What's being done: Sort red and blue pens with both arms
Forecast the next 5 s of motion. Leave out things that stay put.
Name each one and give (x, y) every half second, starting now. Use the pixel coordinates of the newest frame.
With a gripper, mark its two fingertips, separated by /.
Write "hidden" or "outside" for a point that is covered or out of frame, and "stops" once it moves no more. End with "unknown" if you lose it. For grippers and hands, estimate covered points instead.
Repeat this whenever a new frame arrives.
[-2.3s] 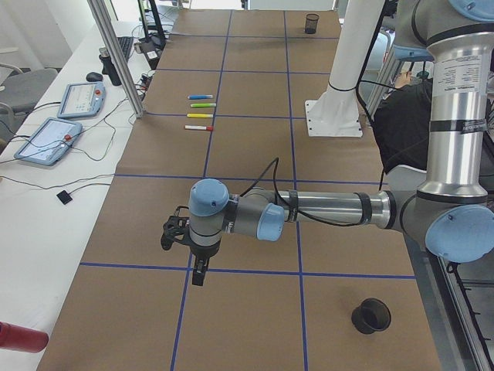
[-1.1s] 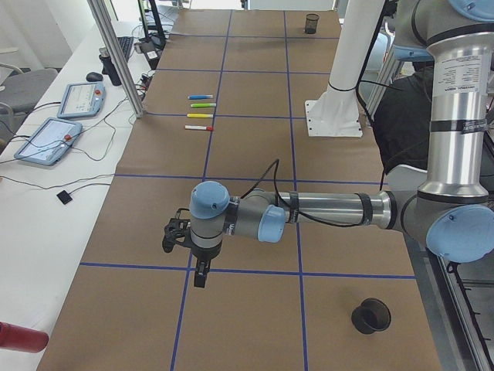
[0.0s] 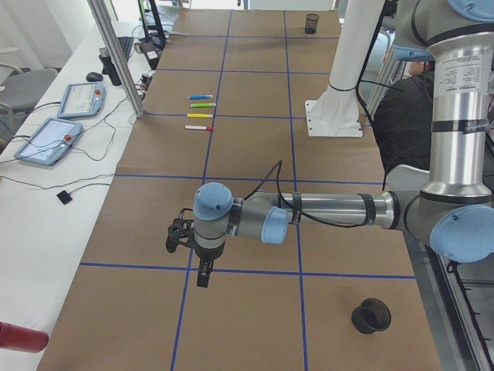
robot's left gripper: (204, 283)/(210, 255) (196, 268)/(204, 242) (182, 235)/(195, 215) (178, 188)/(189, 172) (187, 150)/(194, 136) (191, 126)/(195, 113) (202, 127)/(206, 115) (206, 130)/(209, 120) (205, 133)/(208, 125) (205, 132)/(206, 128) (202, 129)/(203, 127)
robot's right gripper: (238, 7)/(241, 0) (231, 8)/(233, 2) (230, 14)/(231, 8) (229, 19)/(230, 13) (223, 30)/(223, 24) (216, 43)/(216, 35) (211, 48)/(213, 40) (211, 49)/(213, 41) stops

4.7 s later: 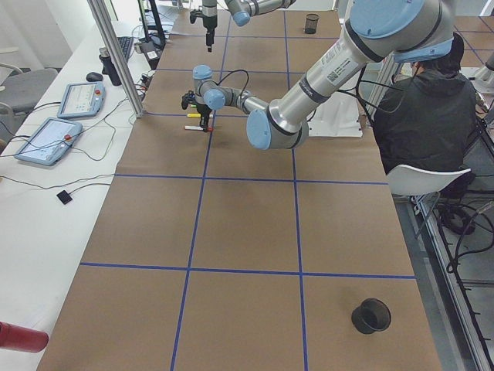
white marker with red cap: (199, 128) (192, 123) (182, 124) (172, 126) (167, 127) stops
robot's left gripper: (205, 131)/(206, 129) (199, 126)/(200, 124) (187, 121)/(187, 119) (178, 125)/(179, 123) (175, 131)/(176, 129) stops
robot's right gripper: (209, 51)/(211, 44) (208, 51)/(210, 44) (207, 62)/(209, 54) (203, 73)/(206, 64) (203, 83)/(205, 74) (202, 91)/(203, 81) (202, 94)/(203, 87) (205, 98)/(205, 92) (206, 99)/(206, 93) stops

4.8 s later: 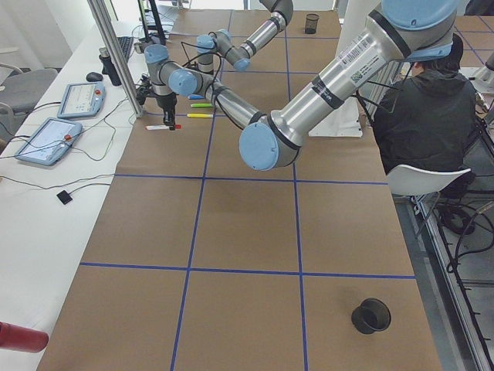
white marker with red cap: (164, 127) (164, 126) (164, 126) (163, 127) (161, 129) (160, 132) (150, 148) (138, 169) (139, 195) (149, 214) (167, 223)
blue marker: (201, 97) (201, 97) (201, 97) (198, 91) (193, 80) (188, 70) (192, 55) (200, 39) (215, 25) (235, 15) (260, 8)
robot's left gripper: (173, 130)/(173, 127) (173, 130)/(173, 127) (173, 129)/(173, 126) (173, 129)/(173, 126) (172, 130)/(173, 128) (170, 132)/(171, 130) (162, 149)/(162, 146) (148, 173)/(149, 170) (143, 200)/(145, 196) (163, 229)/(165, 225) (192, 244)/(194, 239)
robot's right gripper: (206, 98)/(206, 95) (206, 97)/(206, 96) (206, 98)/(206, 95) (205, 98)/(205, 95) (201, 93)/(201, 91) (192, 77)/(193, 75) (198, 57)/(199, 55) (206, 39)/(206, 37) (217, 21)/(216, 19) (239, 11)/(239, 9) (270, 2)/(269, 0)

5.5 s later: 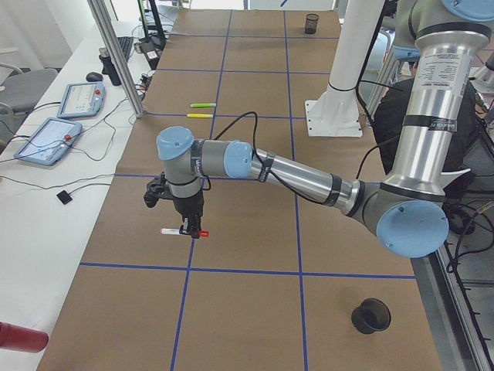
white marker with red cap: (184, 233) (184, 227) (183, 222) (182, 220) (181, 217) (182, 216) (191, 222) (229, 248) (267, 274) (296, 294) hidden
blue marker: (285, 2) (296, 2) (308, 3) (311, 5) (315, 7) (314, 16) (312, 22) stops
robot's left gripper: (196, 237)/(198, 233) (196, 230)/(197, 226) (194, 227)/(196, 222) (192, 224)/(194, 220) (192, 223)/(193, 218) (193, 220)/(194, 216) (195, 222)/(197, 218) (219, 242)/(220, 237) (264, 276)/(264, 271) (321, 295)/(319, 289) (356, 301)/(353, 296)
robot's right gripper: outside outside (311, 0)/outside (315, 3)/(316, 2) (318, 4)/(319, 3) (314, 6)/(316, 4) (302, 7)/(307, 2) (277, 3)/outside outside outside (241, 2)/outside

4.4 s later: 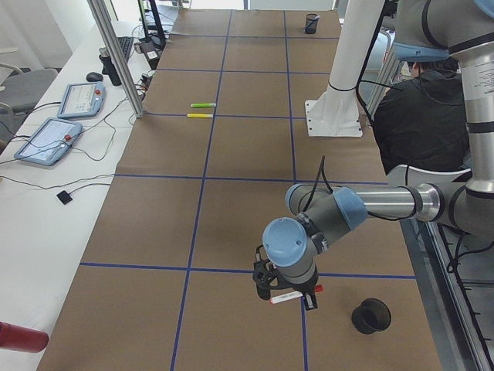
white marker with red cap: (296, 294) hidden hidden hidden hidden hidden (387, 304) (382, 307) (375, 310) stops
robot's left gripper: (310, 294)/(309, 288) (350, 299)/(347, 294) (376, 298)/(372, 293) (388, 288)/(383, 284) (393, 289)/(387, 286) (396, 291)/(391, 288) (396, 296)/(391, 293) (393, 307)/(378, 298) (362, 326)/(335, 302) (288, 326)/(273, 288) (222, 292)/(226, 257)

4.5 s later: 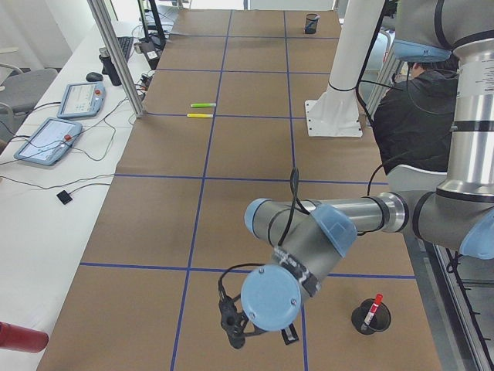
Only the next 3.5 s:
robot's left gripper: (283, 324)/(269, 286) (219, 289)/(223, 255) (198, 259)/(203, 230) stops

